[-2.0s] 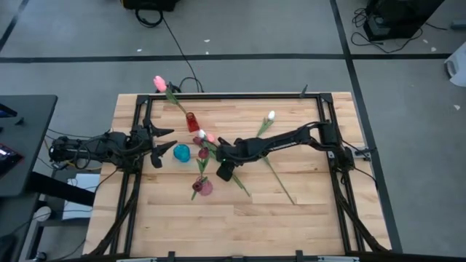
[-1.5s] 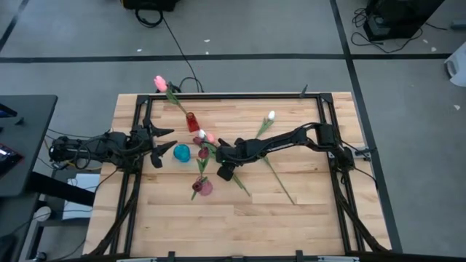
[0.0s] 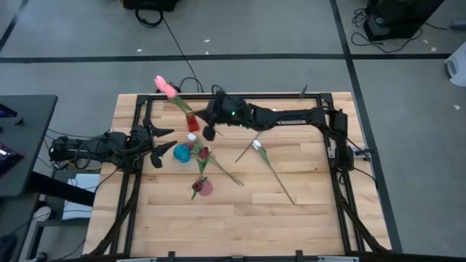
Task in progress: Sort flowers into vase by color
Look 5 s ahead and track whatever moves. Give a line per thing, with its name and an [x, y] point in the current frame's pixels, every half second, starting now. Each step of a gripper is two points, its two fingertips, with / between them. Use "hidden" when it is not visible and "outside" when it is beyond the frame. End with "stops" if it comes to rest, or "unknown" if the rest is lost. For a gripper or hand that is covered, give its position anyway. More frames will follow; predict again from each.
pink tulip: [189, 109] [184, 96] [178, 90] [178, 90] [178, 90] [177, 91] [177, 97] stops
robot's right gripper: [195, 114]/[195, 114] [188, 94]/[188, 94] [178, 93]/[178, 93] [178, 94]/[179, 93] [179, 91]/[179, 91] [179, 91]/[179, 91] [180, 103]/[181, 101] [192, 119]/[194, 114] [239, 140]/[242, 135] [266, 164]/[270, 159] [270, 171]/[275, 165]

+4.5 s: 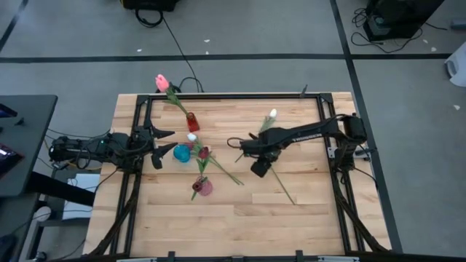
white tulip: [269, 166] [269, 166] [269, 166] [271, 163] [263, 158] [229, 152] [206, 137] [204, 132] [205, 124] [206, 115] [206, 114]
robot's left gripper: [175, 133]/[177, 143] [174, 133]/[177, 143] [174, 133]/[177, 143] [174, 133]/[177, 143] [175, 135]/[177, 146] [174, 135]/[176, 146] [175, 134]/[177, 145] [184, 135]/[187, 146] [193, 119]/[198, 130] [200, 109]/[205, 120] [209, 110]/[214, 119]
robot's right gripper: [266, 164]/[270, 159] [270, 171]/[275, 165] [273, 173]/[277, 169] [275, 167]/[275, 167] [268, 161]/[268, 161] [234, 155]/[235, 155] [208, 141]/[208, 141] [203, 138]/[203, 138] [205, 123]/[205, 123] [205, 115]/[205, 114] [205, 113]/[205, 113]

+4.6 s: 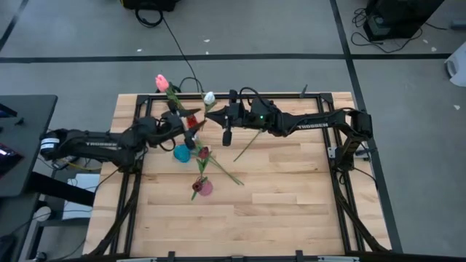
white tulip: [206, 114] [206, 114] [207, 115] [200, 116] [185, 118] [178, 123] [180, 127] [183, 136] [184, 142] [184, 147] [188, 147]
blue glass vase: [182, 153] [182, 153] [182, 153] [182, 153] [182, 153] [182, 153] [180, 156] [180, 156] [185, 164] stops
robot's left gripper: [201, 109]/[206, 120] [210, 110]/[214, 119] [211, 112]/[211, 114] [206, 111]/[206, 112] [189, 127]/[189, 127] [182, 132]/[182, 133] [185, 135]/[185, 135] [185, 143]/[185, 143] [188, 149]/[188, 149] [189, 153]/[189, 154] [189, 151]/[190, 157]
robot's right gripper: [205, 114]/[205, 114] [205, 114]/[205, 113] [206, 116]/[206, 115] [211, 117]/[213, 111] [231, 126]/[232, 119] [234, 132]/[236, 125] stops

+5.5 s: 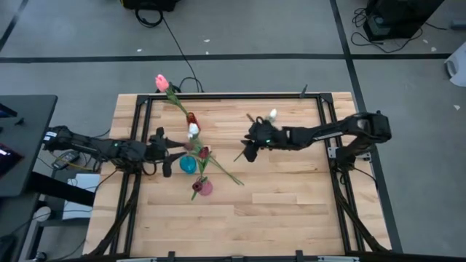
white tulip: [259, 132] [259, 132] [259, 132] [259, 132] [259, 132] [254, 132] [231, 122] [209, 111] [195, 107] [189, 106] [188, 103]
robot's left gripper: [185, 144]/[186, 152] [180, 137]/[183, 145] [180, 136]/[182, 143] [180, 135]/[182, 142] [180, 135]/[182, 143] [180, 135]/[182, 143] [179, 133]/[182, 140] [172, 120]/[176, 127] [175, 114]/[179, 122] [192, 107]/[196, 116] [200, 104]/[203, 113]
robot's right gripper: [241, 141]/[244, 137] [252, 135]/[257, 132] [254, 134]/[260, 132] [255, 137]/[260, 136] [254, 137]/[260, 136] [257, 138]/[257, 138] [246, 131]/[246, 131] [209, 117]/[209, 117] [202, 111]/[202, 111] [197, 109]/[197, 109] [197, 107]/[197, 107]

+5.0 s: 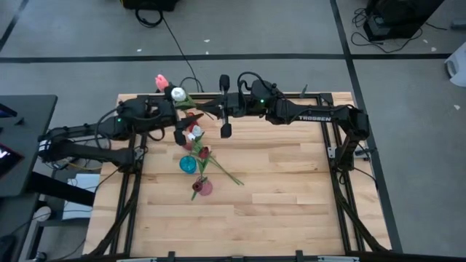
white tulip: [188, 103] [186, 104] [171, 103] [153, 110] [169, 128] [174, 137] [179, 142] [182, 143] [185, 141] stops
robot's left gripper: [200, 104]/[203, 113] [204, 104]/[205, 108] [188, 100]/[188, 100] [168, 121]/[168, 121] [183, 143]/[183, 143] [183, 147]/[183, 147] [187, 153]/[187, 153] [187, 152]/[187, 158] [185, 147]/[186, 157] [182, 144]/[184, 154] [180, 142]/[182, 152]
robot's right gripper: [197, 107]/[197, 107] [197, 108]/[197, 107] [200, 107]/[201, 103] [211, 120]/[212, 116] [219, 124]/[220, 120] [219, 128]/[220, 124] [219, 129]/[220, 125] [219, 132]/[220, 128] [226, 154]/[228, 149] [219, 166]/[221, 160] [209, 164]/[211, 158]

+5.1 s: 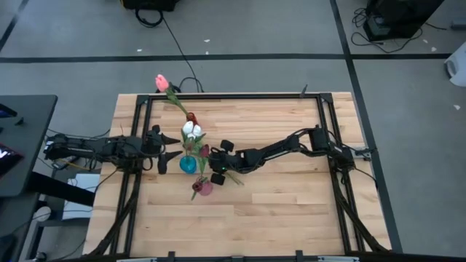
white tulip: [209, 156] [214, 152] [219, 149] stops
dark red tulip: [210, 161] [221, 148] [232, 136] [230, 142] [214, 160] [211, 171] [203, 147] [195, 131] [186, 126] stops
robot's left gripper: [180, 141]/[182, 151] [180, 141]/[182, 151] [180, 140]/[183, 150] [183, 149]/[182, 159] [184, 164]/[181, 175] [186, 167]/[183, 178] [184, 150]/[182, 161] [190, 135]/[191, 148] [199, 123]/[201, 136] [205, 118]/[207, 131] [207, 123]/[207, 128]
robot's right gripper: [210, 163]/[212, 158] [222, 154]/[222, 153] [239, 136]/[239, 136] [240, 148]/[240, 147] [210, 160]/[210, 160] [209, 180]/[209, 179] [207, 157]/[207, 156] [199, 134]/[199, 133] [197, 128]/[197, 127] stops

